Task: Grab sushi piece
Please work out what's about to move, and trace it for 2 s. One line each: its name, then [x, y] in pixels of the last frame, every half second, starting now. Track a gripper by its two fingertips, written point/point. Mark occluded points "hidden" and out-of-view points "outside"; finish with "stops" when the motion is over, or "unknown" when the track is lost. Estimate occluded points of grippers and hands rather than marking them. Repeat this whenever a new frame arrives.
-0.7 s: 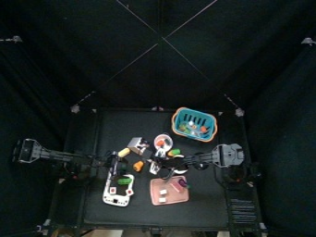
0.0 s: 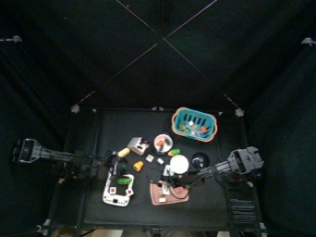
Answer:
robot's right gripper: [156, 185]/[158, 174] [160, 197]/[161, 187] [161, 198]/[162, 188] stops

